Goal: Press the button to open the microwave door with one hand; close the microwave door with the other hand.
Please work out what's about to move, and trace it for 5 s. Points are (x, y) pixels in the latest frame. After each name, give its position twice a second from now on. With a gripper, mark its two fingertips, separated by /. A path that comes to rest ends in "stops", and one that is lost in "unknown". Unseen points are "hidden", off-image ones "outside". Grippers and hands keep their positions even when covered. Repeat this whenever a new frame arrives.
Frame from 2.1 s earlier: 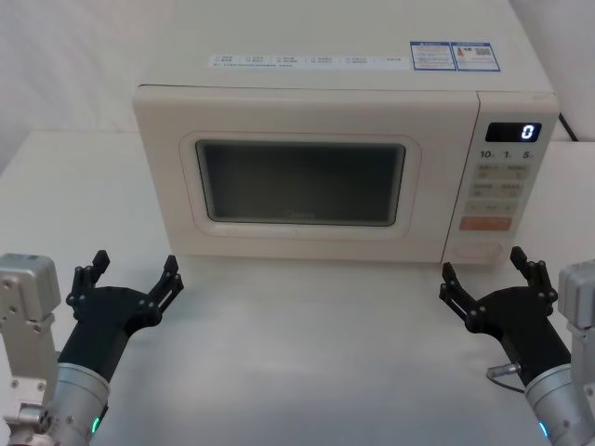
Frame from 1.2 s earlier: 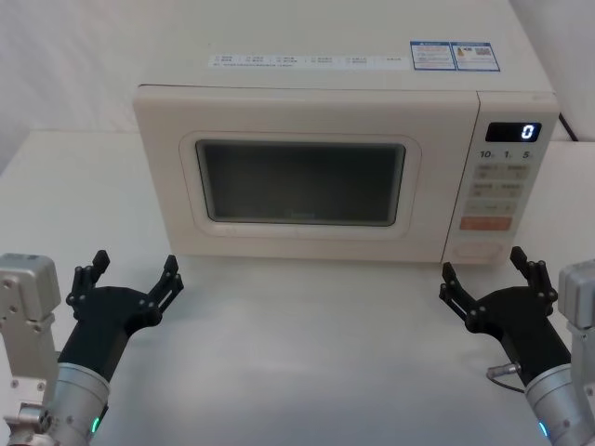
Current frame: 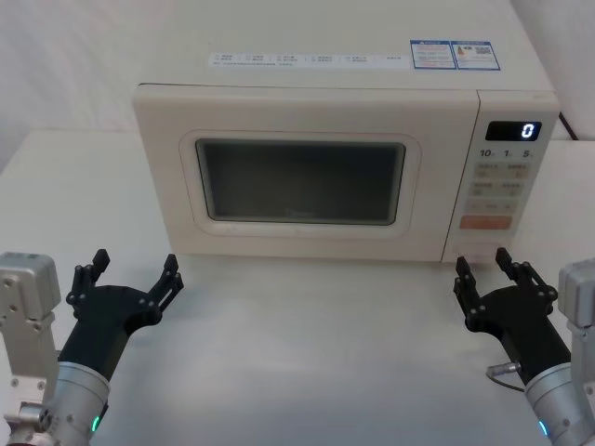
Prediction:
right gripper: (461, 259)/(501, 250) (471, 259)/(494, 254) (480, 259)/(488, 257) (481, 259)/(489, 257) (483, 260)/(491, 258) (475, 262)/(483, 261) (470, 263)/(478, 262) (471, 258)/(478, 257) (474, 252)/(481, 251) (477, 249)/(485, 248) (475, 245)/(483, 244)

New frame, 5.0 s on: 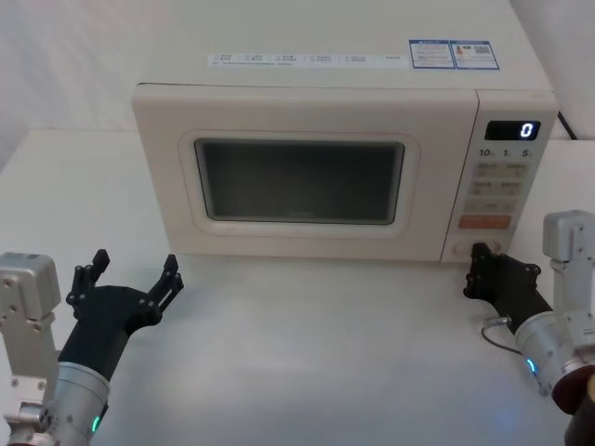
cream microwave door: (306, 174) (306, 174) (306, 174) (293, 203) (271, 252) (197, 268) (185, 269) stops
right gripper: (475, 245)/(483, 244) (474, 240)/(482, 239) (474, 239)/(482, 238) (473, 241)/(481, 240) (472, 244)/(480, 243) (479, 256)/(487, 255) (490, 266)/(499, 265) (501, 264)/(514, 262) (504, 263)/(530, 257) (503, 265)/(545, 254) (501, 267)/(560, 251)

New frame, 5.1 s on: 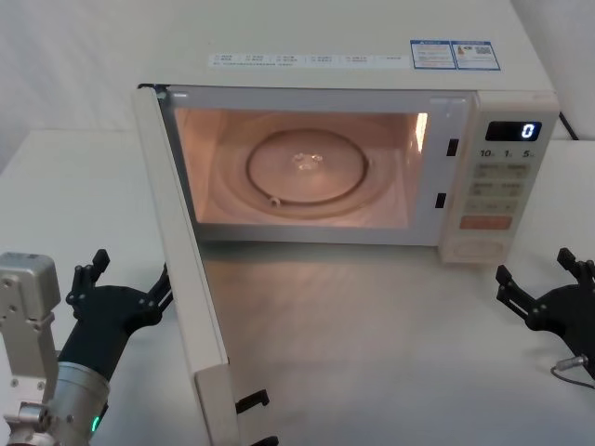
left gripper: (103, 252)/(171, 256) (103, 252)/(171, 256) (103, 252)/(171, 256) (103, 252)/(171, 256) (103, 252)/(171, 256) (103, 252)/(171, 256) (104, 252)/(171, 256) (110, 251)/(165, 256) (120, 252)/(154, 255) (126, 254)/(146, 256) (131, 256)/(140, 257)

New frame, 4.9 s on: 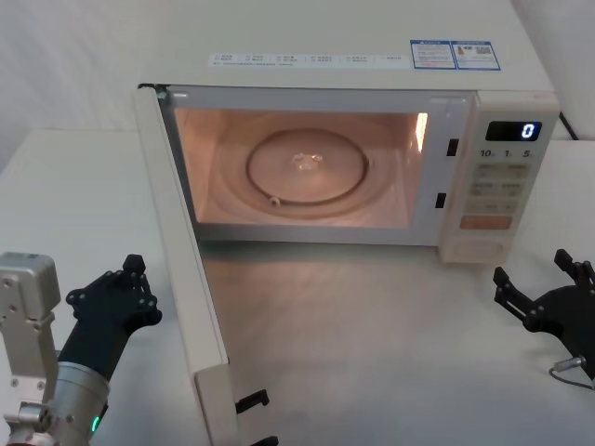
cream microwave door: (187, 269) (187, 269) (187, 269) (187, 269) (228, 268) (266, 253) (285, 230) (304, 206) (305, 196) (307, 186) (307, 179)
left gripper: (131, 256)/(139, 257) (126, 255)/(134, 256) (99, 246)/(108, 248) (111, 226)/(119, 229) (183, 221)/(191, 224) (231, 204)/(239, 208) (267, 179)/(275, 182) (303, 153)/(311, 157) (309, 144)/(317, 148) (315, 135)/(323, 138) (319, 123)/(327, 127)

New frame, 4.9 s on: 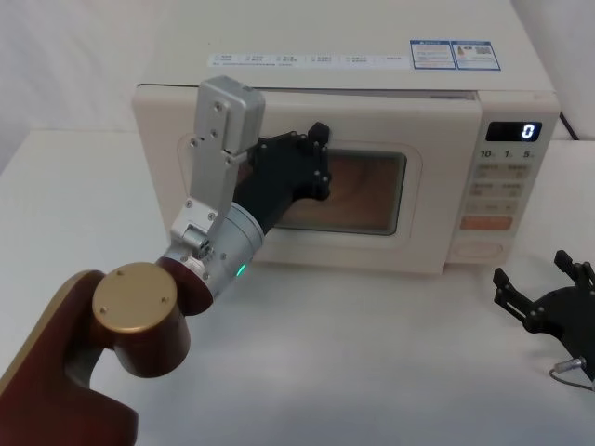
left gripper: (319, 124)/(327, 127) (319, 123)/(327, 127) (318, 123)/(326, 126) (315, 122)/(323, 125) (314, 121)/(323, 125) (315, 144)/(327, 148) (289, 165)/(319, 176) (231, 189)/(286, 208) (196, 215)/(261, 235) (184, 237)/(248, 255) (172, 259)/(235, 275)

